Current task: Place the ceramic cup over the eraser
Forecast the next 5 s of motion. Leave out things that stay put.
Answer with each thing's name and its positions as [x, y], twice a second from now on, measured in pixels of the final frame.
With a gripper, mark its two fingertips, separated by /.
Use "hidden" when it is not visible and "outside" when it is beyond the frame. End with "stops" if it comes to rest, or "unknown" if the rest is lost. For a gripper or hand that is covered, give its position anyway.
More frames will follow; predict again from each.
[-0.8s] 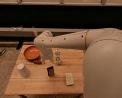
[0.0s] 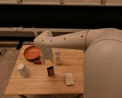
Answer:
robot's right gripper: [43, 64]/[55, 63] [43, 64]/[55, 63] [43, 64]/[55, 63] [43, 64]/[55, 63] [37, 61]/[48, 59] [21, 64]/[34, 60] [11, 71]/[23, 64] [12, 70]/[24, 63] [14, 69]/[25, 63] [16, 71]/[26, 65] [20, 71]/[26, 67]

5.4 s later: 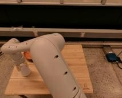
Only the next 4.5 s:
white ceramic cup: [25, 70] [23, 66] [30, 64] [39, 63] [48, 62] [50, 66] [49, 69] [50, 70] stops
robot's right gripper: [23, 69]/[24, 68] [22, 65]/[23, 64] [29, 62]/[30, 61] [39, 58]/[40, 57] [48, 59]/[48, 59] [49, 63]/[50, 63] [48, 67]/[50, 66] [44, 70]/[54, 65] [44, 71]/[56, 65] [44, 71]/[57, 65]

